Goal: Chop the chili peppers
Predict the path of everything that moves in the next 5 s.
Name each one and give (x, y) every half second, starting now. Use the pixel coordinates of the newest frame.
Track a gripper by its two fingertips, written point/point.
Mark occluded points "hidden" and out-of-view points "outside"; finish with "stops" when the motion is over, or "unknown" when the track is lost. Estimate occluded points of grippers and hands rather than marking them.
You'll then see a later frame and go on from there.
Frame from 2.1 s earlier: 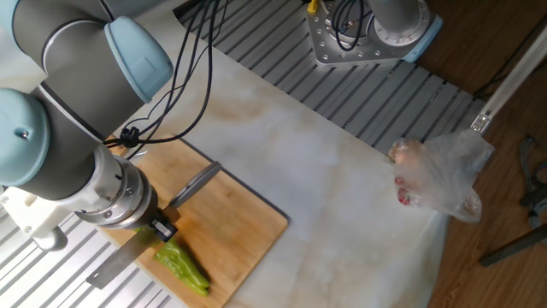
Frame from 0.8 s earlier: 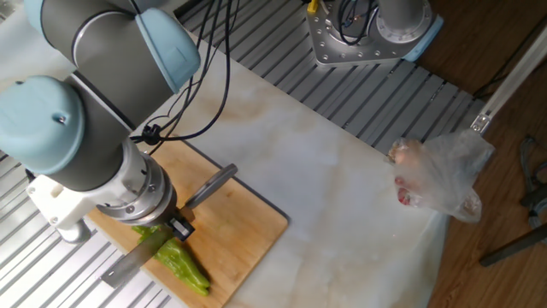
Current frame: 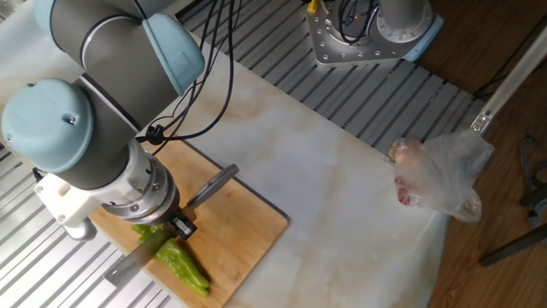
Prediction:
steel kitchen knife: (169, 229) (170, 231) (169, 231) (170, 232) (170, 232) (169, 232) (165, 230) (156, 225) (149, 226) (150, 236) (150, 242)
gripper: (183, 222)/(180, 219) (184, 227)/(178, 221) (180, 230)/(175, 224) (179, 234)/(174, 229) (179, 234)/(174, 229) (176, 232)/(175, 231) (172, 228)/(172, 227) (162, 218)/(161, 218) (153, 222)/(152, 221) (158, 233)/(157, 233) (163, 243)/(162, 243)

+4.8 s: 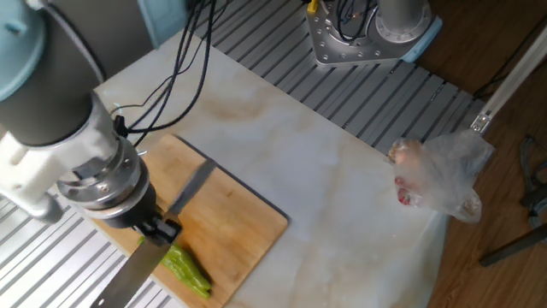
steel kitchen knife: (151, 242) (149, 242) (156, 247) (163, 247) (170, 245) (176, 242) stops
gripper: (161, 241)/(160, 241) (161, 241)/(161, 240) (163, 241)/(162, 241) (173, 252)/(173, 252) (179, 247)/(179, 246) (182, 242)/(182, 241) stops

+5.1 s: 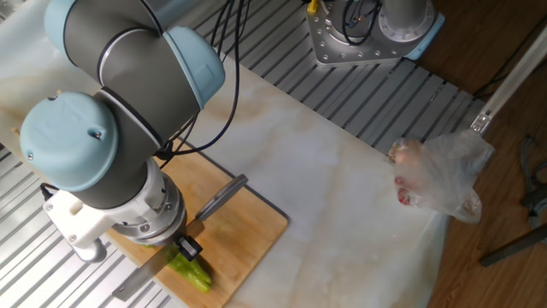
gripper: (185, 241)/(185, 241) (186, 244)/(185, 243) (186, 244)/(185, 243) (184, 245)/(184, 244) (181, 248)/(181, 247) (178, 250)/(178, 250) (177, 249)/(177, 248) (178, 239)/(178, 238) (182, 233)/(181, 233) (188, 233)/(187, 232) (186, 226)/(186, 225)

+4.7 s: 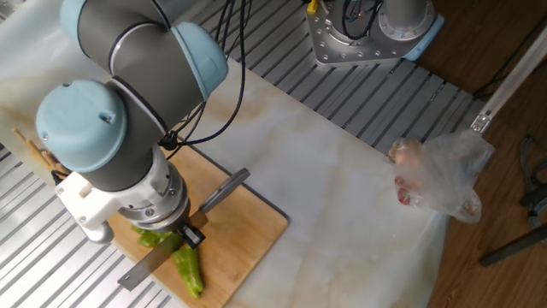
steel kitchen knife: (181, 232) (174, 231) (167, 230) (161, 239) (153, 255) (147, 269) (151, 281) (156, 288) (163, 288) (170, 286) (176, 281)
gripper: (188, 232)/(188, 231) (184, 225)/(184, 224) (177, 227)/(176, 226) (168, 233)/(167, 233) (171, 247)/(170, 246) (154, 270)/(154, 269) (147, 291)/(147, 290) (151, 301)/(151, 300) (163, 301)/(163, 300) (173, 296)/(172, 295) (179, 288)/(178, 287)

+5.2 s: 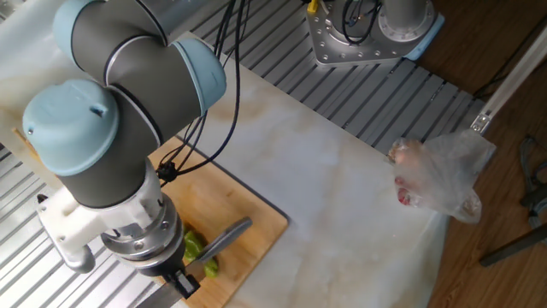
steel kitchen knife: (178, 279) (175, 275) (145, 266) (120, 254) (117, 251) (118, 249) (121, 247) (120, 246) (148, 245) (169, 244) (188, 234)
gripper: (182, 287)/(181, 286) (183, 286)/(182, 285) (152, 280)/(152, 279) (124, 264)/(124, 264) (117, 260)/(117, 260) (121, 259)/(120, 258) (127, 254)/(126, 253) (126, 254)/(125, 253) (145, 250)/(145, 250) (175, 244)/(175, 243) (192, 236)/(192, 236)

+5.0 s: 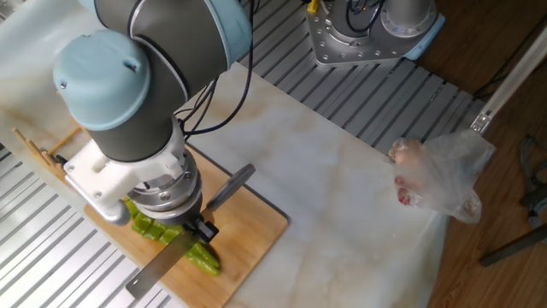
steel kitchen knife: (188, 234) (191, 232) (191, 232) (191, 232) (189, 233) (186, 235) (182, 237) (179, 240) (179, 243) (179, 246) (178, 247)
gripper: (193, 235)/(193, 235) (197, 230)/(196, 229) (196, 228)/(196, 228) (198, 229)/(197, 229) (196, 232)/(196, 231) (193, 232)/(193, 231) (190, 235)/(189, 235) (188, 238)/(187, 238) (187, 242)/(186, 242) (187, 244)/(186, 244) (184, 250)/(183, 250)

